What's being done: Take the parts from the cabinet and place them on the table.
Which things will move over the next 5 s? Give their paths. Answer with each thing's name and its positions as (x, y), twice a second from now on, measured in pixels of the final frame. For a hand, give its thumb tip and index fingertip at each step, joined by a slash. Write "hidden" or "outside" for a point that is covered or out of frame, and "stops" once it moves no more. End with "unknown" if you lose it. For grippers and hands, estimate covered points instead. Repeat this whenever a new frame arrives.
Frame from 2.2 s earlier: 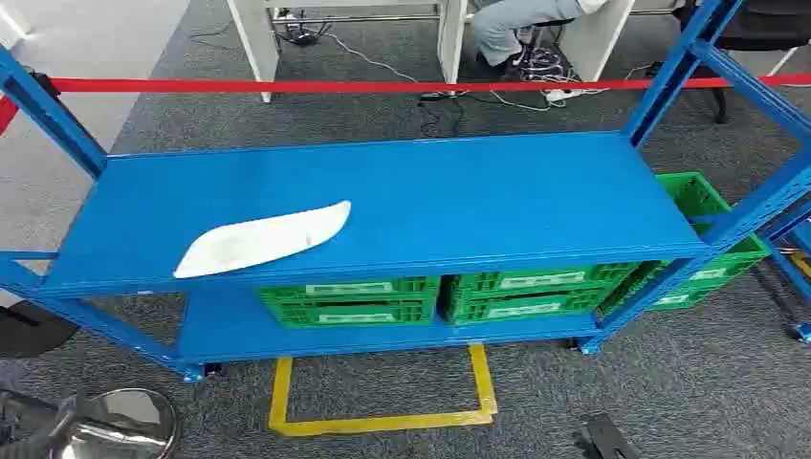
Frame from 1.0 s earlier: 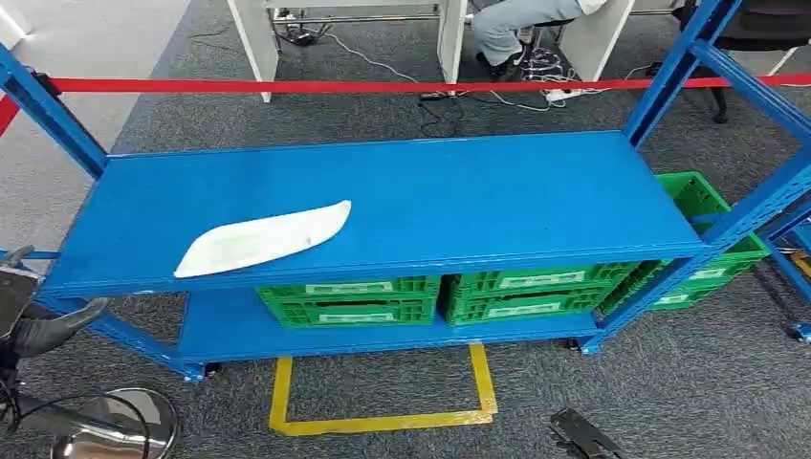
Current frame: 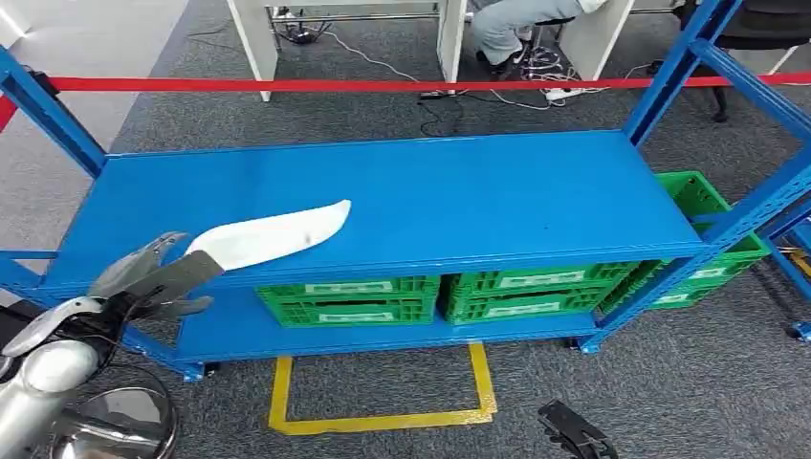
white curved plastic part: (264, 240) (264, 240) (264, 240) (264, 240) (264, 240) (264, 240) (264, 240) (263, 239) (263, 235) (247, 233) (208, 231)
left robot hand: (212, 301)/(186, 235) (218, 297)/(198, 232) (234, 289)/(222, 226) (230, 287)/(216, 229) (227, 286)/(212, 230) (228, 282)/(216, 228) (235, 278)/(229, 227) (240, 274)/(239, 228) (235, 267)/(237, 237) (216, 269)/(215, 250) (177, 287)/(162, 271)
right robot hand: (554, 440)/(541, 420) (550, 440)/(537, 420) (545, 435)/(532, 416) (543, 436)/(531, 417) (541, 437)/(530, 418) (539, 438)/(527, 421) (536, 440)/(523, 423) (534, 441)/(520, 425) (535, 441)/(522, 425) (543, 443)/(531, 427) (562, 449)/(551, 432)

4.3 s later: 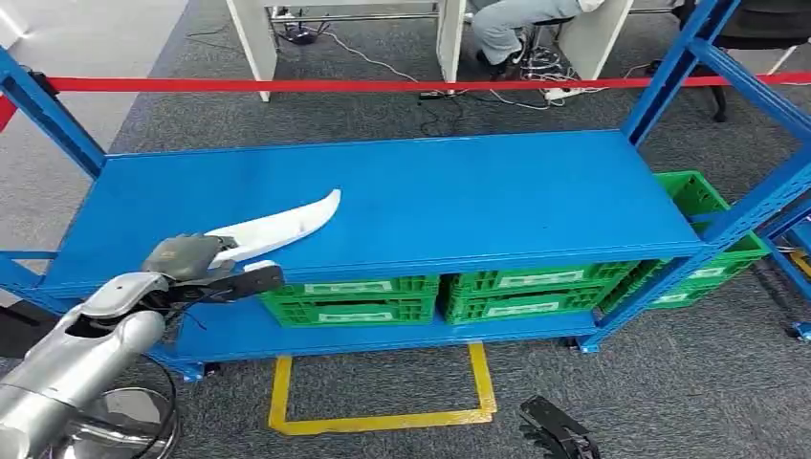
white curved plastic part: (262, 233) (223, 231) (184, 229) (157, 230) (146, 235) (136, 239) (138, 240) (148, 237) (159, 235) (178, 237) (198, 240)
left robot hand: (232, 262)/(236, 242) (193, 280)/(183, 263) (154, 298)/(130, 283) (127, 310)/(95, 298) (120, 316)/(86, 304) (112, 322)/(77, 311) (116, 322)/(81, 311) (127, 317)/(92, 307) (138, 313)/(104, 303) (155, 311)/(122, 300) (172, 309)/(141, 298)
right robot hand: (536, 441)/(523, 425) (555, 447)/(543, 430) (573, 452)/(563, 435) (584, 455)/(575, 439) outside outside outside outside outside outside outside

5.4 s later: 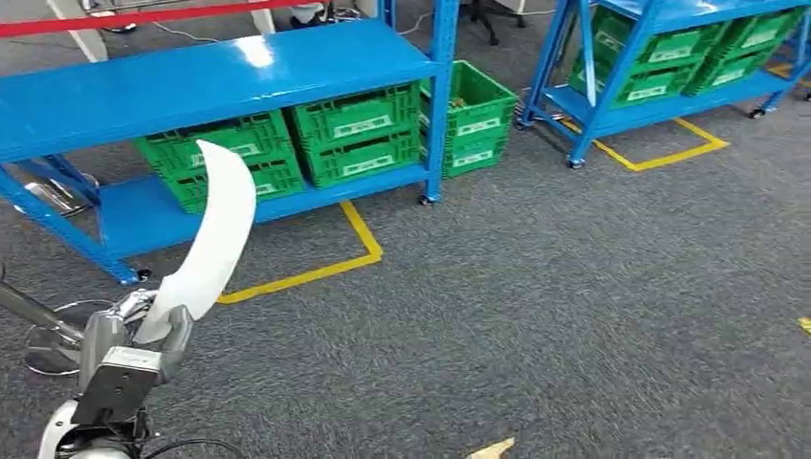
white curved plastic part: (212, 243) (196, 241) (168, 232) (173, 231) (180, 231) (186, 232) (193, 233) (200, 231) (199, 230) (195, 229) (181, 232)
left robot hand: (180, 309)/(151, 297) (171, 308)/(142, 297) (151, 303)/(120, 292) (157, 301)/(126, 291) (161, 301)/(130, 290) (164, 301)/(134, 291) (169, 301)/(140, 290) (173, 299)/(144, 288) (170, 298)/(142, 287) (166, 297)/(139, 287) (158, 301)/(130, 291)
right robot hand: outside outside outside outside outside outside outside (574, 447)/(617, 402) (582, 436)/(626, 392) (592, 430)/(635, 388) (604, 442)/(643, 408)

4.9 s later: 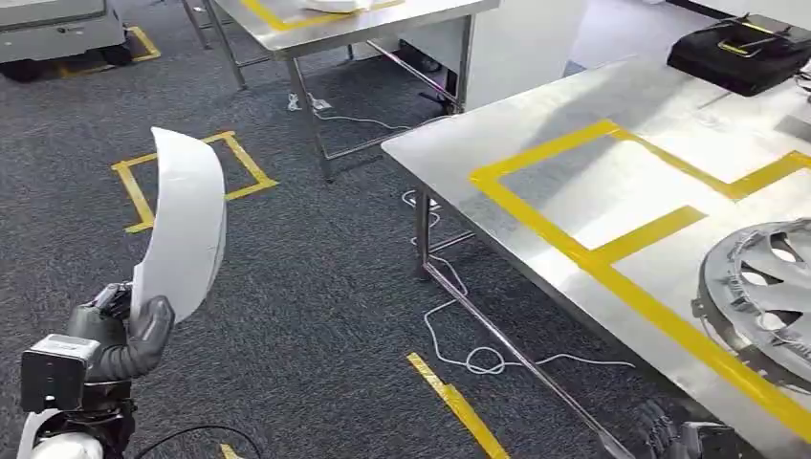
white curved plastic part: (182, 231) (177, 235) (174, 235) (160, 225) (146, 216) (144, 215) (147, 216) (149, 214) (167, 208) (189, 196) (187, 186)
left robot hand: (158, 301)/(130, 290) (155, 302)/(127, 292) (153, 303)/(124, 292) (141, 286)/(112, 277) (131, 270)/(102, 263) (131, 267)/(103, 259) (134, 267)/(107, 259) (136, 265)/(109, 257) (152, 256)/(125, 246) (168, 242)/(143, 228) (167, 229)/(144, 205)
right robot hand: (604, 440)/(641, 406) (604, 448)/(651, 417) (603, 449)/(646, 425) outside outside outside outside outside outside outside outside

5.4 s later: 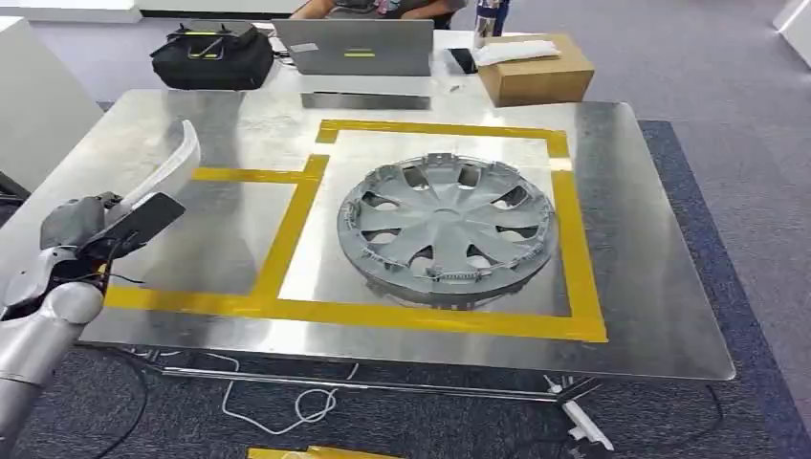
white curved plastic part: (150, 190) (129, 232) (142, 233) (163, 228) (164, 211) (165, 194) (177, 169) (194, 142) (237, 115) (290, 93) (351, 75)
left robot hand: (134, 223)/(119, 199) (112, 247)/(90, 193) (105, 269)/(38, 212) outside outside outside outside outside outside outside outside

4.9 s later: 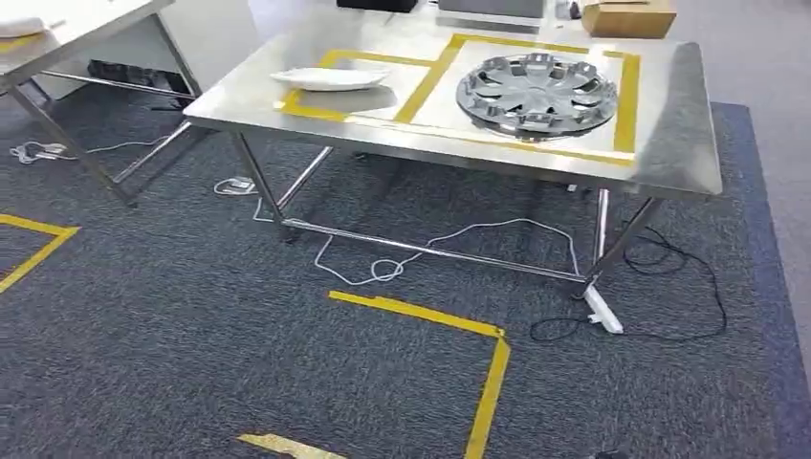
white curved plastic part: (329, 79) (438, 61) (520, 57) (630, 65) hidden hidden hidden hidden hidden hidden hidden
right robot hand: outside outside outside outside outside (572, 391)/(550, 380) (585, 389)/(562, 379) (601, 388)/(578, 377) (617, 387)/(593, 375) stops

